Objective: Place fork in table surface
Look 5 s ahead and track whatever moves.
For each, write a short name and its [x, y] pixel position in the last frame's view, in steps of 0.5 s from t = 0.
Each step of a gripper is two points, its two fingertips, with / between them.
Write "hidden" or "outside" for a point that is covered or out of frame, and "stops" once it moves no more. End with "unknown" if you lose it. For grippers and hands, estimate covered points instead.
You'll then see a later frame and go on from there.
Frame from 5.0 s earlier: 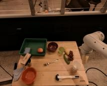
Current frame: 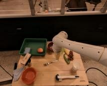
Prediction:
robot gripper: [58, 60]/[56, 58] [58, 60]/[56, 58] [57, 61]/[55, 59] [57, 61]/[55, 59] [57, 61]/[55, 59] [57, 62]/[55, 59] [57, 62]/[55, 59] [56, 62]/[54, 60] [56, 63]/[54, 60] stops

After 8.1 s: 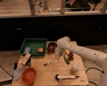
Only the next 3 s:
robot gripper: [59, 62]/[56, 59] [58, 63]/[55, 59] [56, 65]/[52, 60] [54, 67]/[50, 61] [53, 68]/[49, 62] [52, 66]/[50, 62] [52, 64]/[51, 62]

